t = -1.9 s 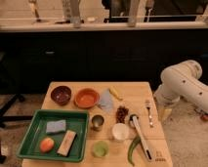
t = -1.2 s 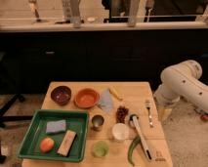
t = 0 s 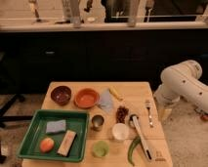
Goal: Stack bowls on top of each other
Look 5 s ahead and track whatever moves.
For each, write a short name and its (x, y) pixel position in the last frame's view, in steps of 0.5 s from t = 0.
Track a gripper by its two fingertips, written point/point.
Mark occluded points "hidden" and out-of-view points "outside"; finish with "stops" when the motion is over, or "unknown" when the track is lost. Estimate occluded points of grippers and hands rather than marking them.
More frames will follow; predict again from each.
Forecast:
robot's right gripper: (160, 119)/(154, 96) (160, 119)/(154, 96) (160, 119)/(154, 96) (160, 119)/(154, 96) (159, 120)/(152, 96) (154, 119)/(145, 96) (147, 118)/(135, 96) (135, 117)/(120, 97) (135, 117)/(119, 97) (136, 117)/(120, 98) (134, 114)/(115, 99)

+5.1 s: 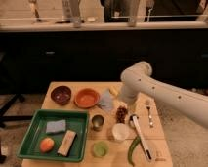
robot's right gripper: (131, 114)/(112, 99) (120, 112)/(101, 102) (114, 110)/(95, 101) (111, 109)/(92, 100) (111, 109)/(92, 100) (110, 108)/(92, 100) (107, 106)/(89, 99) (105, 105)/(87, 98) (102, 104)/(84, 97) (100, 103)/(82, 96) (99, 103)/(82, 96)

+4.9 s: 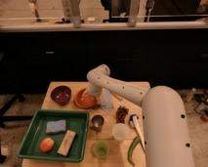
orange bowl: (87, 98) (85, 98) (84, 97) (84, 97) (85, 98) (86, 98) (86, 97) (84, 95) (81, 92) (75, 91) (69, 91)
robot's right gripper: (99, 103)/(82, 96) (97, 103)/(84, 98) (93, 101)/(90, 100) (94, 101)/(93, 100) (96, 101)/(95, 100) (95, 100)/(94, 99) (94, 98)/(93, 98) (93, 96)/(92, 96) (90, 93)/(89, 93) (87, 92)/(86, 92) (79, 92)/(78, 92)

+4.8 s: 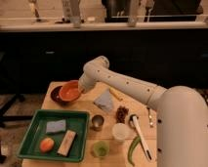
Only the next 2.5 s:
orange bowl: (71, 91) (67, 90) (64, 90) (61, 89) (58, 90) (53, 91)
robot's right gripper: (81, 92)/(80, 92) (75, 92)/(73, 92) (73, 91)/(72, 90) (72, 90)/(70, 90) (69, 91)/(67, 91) (63, 92)/(62, 92)

